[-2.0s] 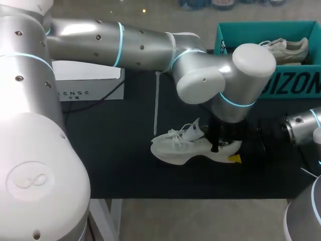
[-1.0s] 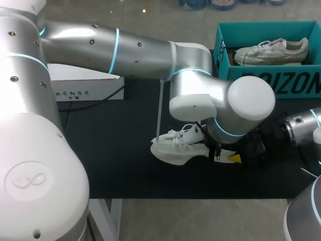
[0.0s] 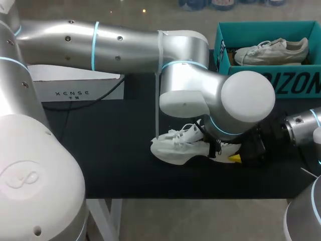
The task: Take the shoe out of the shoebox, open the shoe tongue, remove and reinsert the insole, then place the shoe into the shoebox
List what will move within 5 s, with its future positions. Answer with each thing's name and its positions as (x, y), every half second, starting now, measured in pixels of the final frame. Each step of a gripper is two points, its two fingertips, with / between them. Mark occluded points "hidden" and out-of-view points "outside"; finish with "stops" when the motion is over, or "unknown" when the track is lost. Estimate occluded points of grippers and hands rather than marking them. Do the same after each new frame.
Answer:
robot's left gripper: (207, 139)/(207, 139) (208, 143)/(208, 143) (210, 146)/(210, 148) (210, 143)/(210, 150) (209, 147)/(209, 151) (209, 149)/(209, 150) (208, 149)/(208, 149) (209, 144)/(209, 144) (209, 137)/(209, 137) (210, 137)/(210, 137) (214, 142)/(214, 142)

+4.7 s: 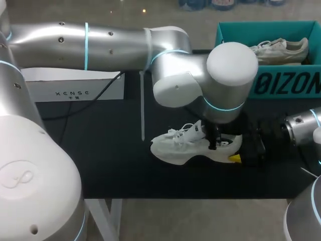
robot's left gripper: (211, 138)/(211, 138) (214, 144)/(214, 144) (211, 148)/(211, 148) (213, 145)/(212, 151) (210, 151)/(210, 156) (211, 152)/(210, 154) (209, 151)/(209, 153) (209, 147)/(209, 147) (210, 140)/(210, 140) (208, 135)/(208, 135) (208, 131)/(208, 131)

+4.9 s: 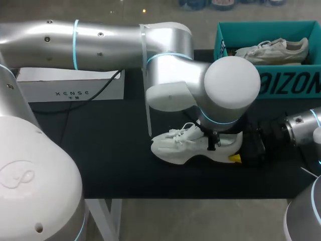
blue insole: (200, 143) (202, 142) (204, 141) (204, 142) (204, 142) (205, 141) (211, 136) (219, 111) (225, 75) (214, 51) (210, 44)
robot's left gripper: (207, 132)/(207, 132) (218, 131)/(218, 131) (228, 132)/(228, 133) (228, 132)/(228, 135) (225, 129)/(225, 135) (226, 131)/(226, 137) (231, 131)/(231, 132) (247, 102)/(247, 103) (234, 69)/(234, 70) (213, 45)/(213, 46) (211, 44)/(211, 45)

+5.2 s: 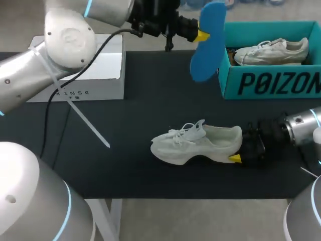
blue insole: (209, 42) (195, 20) (192, 9) (190, 0) stops
robot's left gripper: (207, 37)/(207, 38) (188, 4)/(188, 4) outside outside stops
robot's right gripper: (229, 159)/(224, 141) (229, 159)/(224, 141) (229, 159)/(224, 141) (229, 159)/(224, 141) (229, 160)/(224, 140) (239, 157)/(235, 137) (252, 149)/(248, 128) (255, 138)/(253, 117) (253, 133)/(252, 111) (258, 130)/(256, 109) (258, 129)/(257, 108)

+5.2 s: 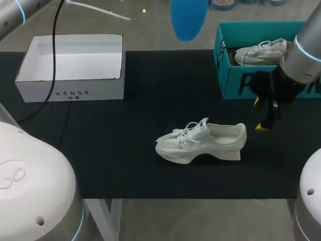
blue insole: (190, 0) (190, 0) (190, 0) (194, 1) (198, 3) (195, 4) stops
robot's right gripper: (259, 129)/(257, 108) (259, 129)/(257, 108) (259, 129)/(257, 108) (259, 129)/(257, 108) (259, 129)/(257, 108) (259, 129)/(257, 108) (259, 129)/(257, 108) (244, 123)/(245, 102) (233, 128)/(236, 108) (227, 136)/(231, 117) (222, 141)/(226, 121)

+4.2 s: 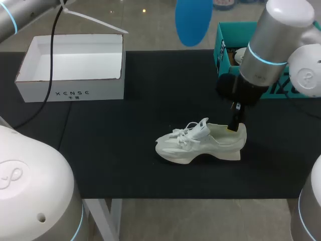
white sneaker: (202, 142) (202, 142) (202, 142) (202, 142) (200, 142) (206, 128) (208, 127) (209, 130) (210, 136) (222, 127) (221, 124)
robot's right gripper: (230, 132)/(234, 112) (224, 139)/(228, 119) (223, 141)/(226, 122) (224, 137)/(225, 130) (223, 131)/(223, 130) (230, 115)/(230, 114) (232, 112)/(232, 111) (237, 118)/(237, 117) (237, 131)/(237, 130) (247, 131)/(248, 131) (248, 134)/(249, 134)

